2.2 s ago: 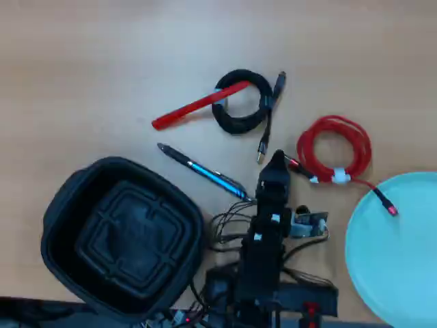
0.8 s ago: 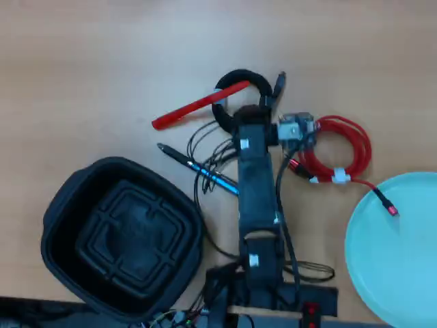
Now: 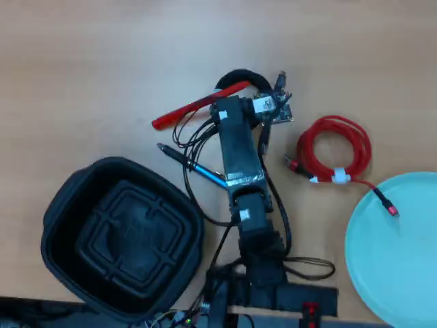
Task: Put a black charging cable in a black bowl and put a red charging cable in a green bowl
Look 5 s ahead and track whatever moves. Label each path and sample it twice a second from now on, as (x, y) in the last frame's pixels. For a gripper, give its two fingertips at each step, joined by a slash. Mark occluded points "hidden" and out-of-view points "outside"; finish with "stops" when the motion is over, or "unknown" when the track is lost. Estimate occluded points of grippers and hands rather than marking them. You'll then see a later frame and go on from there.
black coiled charging cable: (246, 104) (246, 104) (246, 102) (247, 101) (248, 100) (248, 100) (249, 100) (250, 89) (251, 77) (241, 72) (194, 89)
red pen: (200, 105) (200, 105) (200, 104) (200, 102) (201, 101) (202, 101) (203, 101) (202, 92) (200, 83) (199, 77) (199, 77)
black robot gripper: (236, 111)/(240, 131) (238, 114)/(242, 135) (238, 113)/(242, 134) (238, 112)/(242, 133) (238, 112)/(241, 131) (238, 113)/(241, 127) (238, 114)/(240, 123) (238, 105)/(240, 114) (238, 97)/(240, 106) (230, 96)/(232, 105) (195, 117)/(199, 125)

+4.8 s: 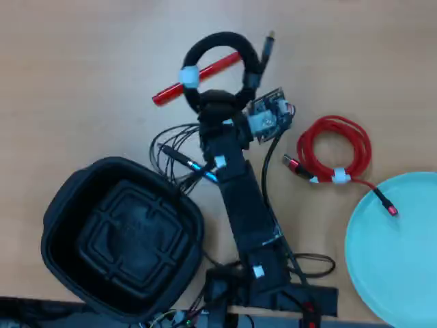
black coiled charging cable: (224, 74) (150, 111) (108, 173) (95, 217) (104, 232) (115, 236) (123, 245) stops
black robot gripper: (218, 102)/(221, 111) (160, 139)/(167, 146) (124, 198)/(132, 202) (114, 235)/(124, 237) (125, 245)/(134, 245) (135, 247)/(143, 247) (129, 249)/(154, 251) (126, 185)/(145, 196) (202, 114)/(209, 133) (282, 119)/(279, 138) (310, 130)/(304, 148)

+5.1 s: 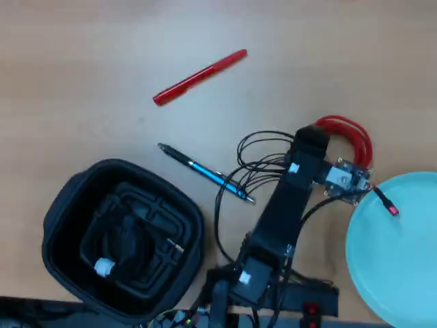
red coiled charging cable: (335, 154) (335, 154) (335, 154) (335, 154) (334, 153) (331, 153) (340, 152) (356, 152) (403, 197) (419, 221) (427, 239)
black robot gripper: (313, 131)/(307, 150) (318, 156)/(308, 174) (320, 156)/(309, 175) (323, 156)/(310, 176) (322, 158)/(311, 174) (319, 161)/(312, 171) (325, 163)/(319, 171) (337, 165)/(332, 172) (383, 201)/(375, 205) (399, 221)/(390, 223) (406, 236)/(397, 237)

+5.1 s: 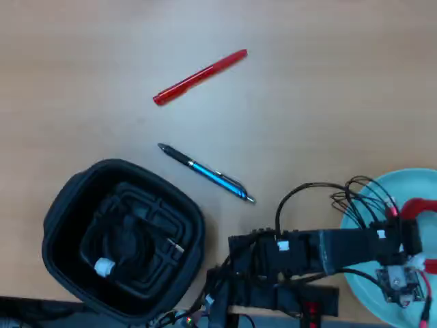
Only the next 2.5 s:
red coiled charging cable: (428, 243) (428, 242) (430, 238) (433, 233) (435, 229) (435, 229)
black robot gripper: (408, 239)/(399, 240) (409, 238)/(397, 239) (402, 209)/(391, 212) (391, 160)/(381, 167) (366, 120)/(359, 129) (299, 117)/(298, 121)

